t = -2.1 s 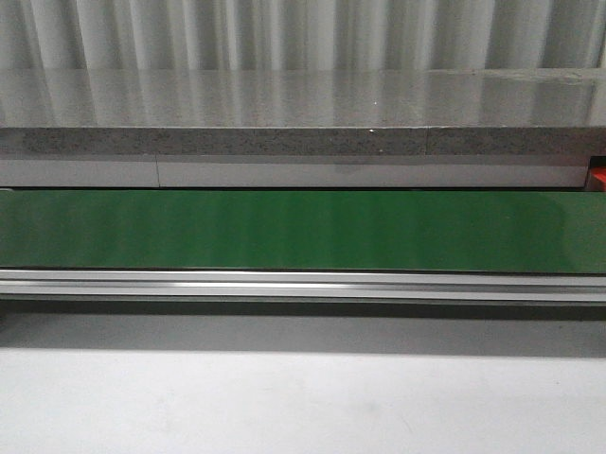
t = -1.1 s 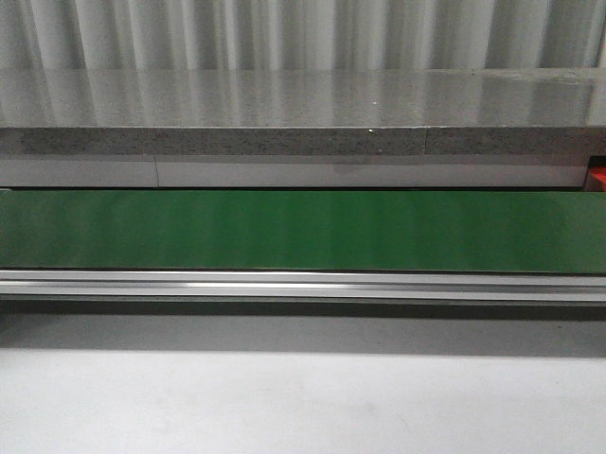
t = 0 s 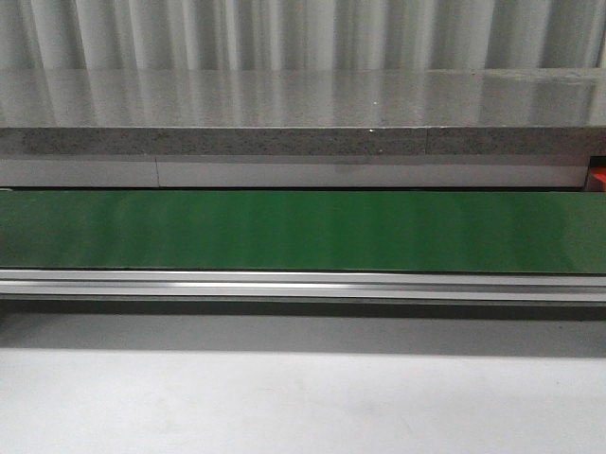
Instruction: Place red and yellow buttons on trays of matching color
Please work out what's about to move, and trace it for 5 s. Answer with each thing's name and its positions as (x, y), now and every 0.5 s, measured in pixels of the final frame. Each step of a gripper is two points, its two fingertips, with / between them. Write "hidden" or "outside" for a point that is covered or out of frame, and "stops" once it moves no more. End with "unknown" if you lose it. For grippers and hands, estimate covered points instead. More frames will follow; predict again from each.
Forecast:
red mushroom push button: hidden hidden hidden hidden (10, 199) (30, 198) (62, 198) (95, 198) (130, 198) (162, 198) (195, 198)

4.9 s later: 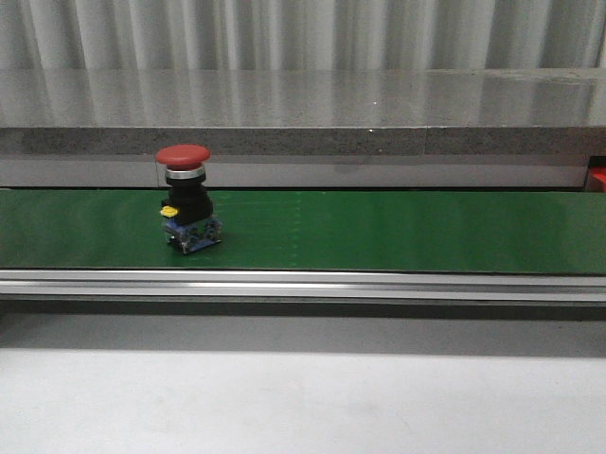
red mushroom push button: (188, 198) (221, 198) (255, 198) (290, 199) (326, 199) (361, 200) (395, 200) (431, 200) (468, 201) (504, 201) (542, 201)
yellow mushroom push button: hidden hidden hidden hidden hidden (3, 187) (25, 186) (55, 186) (87, 186) (119, 186) (151, 186)
robot's right gripper: outside outside outside outside outside outside outside outside outside outside (518, 158)/(588, 162)

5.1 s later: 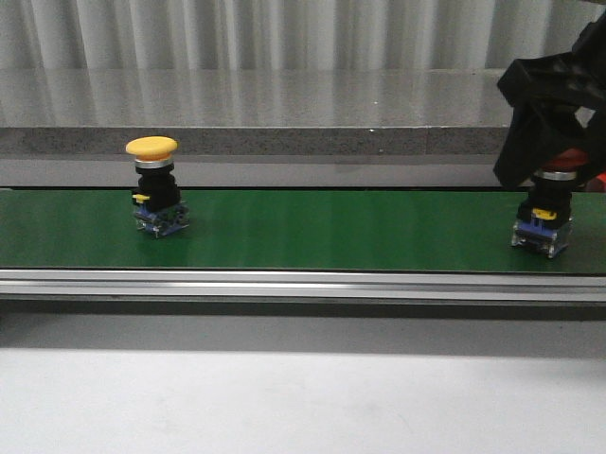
red mushroom push button: (550, 201) (604, 106) hidden hidden hidden hidden hidden hidden hidden hidden hidden
yellow mushroom push button: (157, 186) (190, 186) (223, 187) (257, 187) (290, 187) (323, 187) (356, 187) (387, 188) (411, 188) hidden hidden
robot's right gripper: (516, 167)/(571, 170) (602, 78)/outside outside outside outside outside outside (455, 140)/(511, 138) (403, 175)/(444, 171) (471, 111)/(503, 114) outside

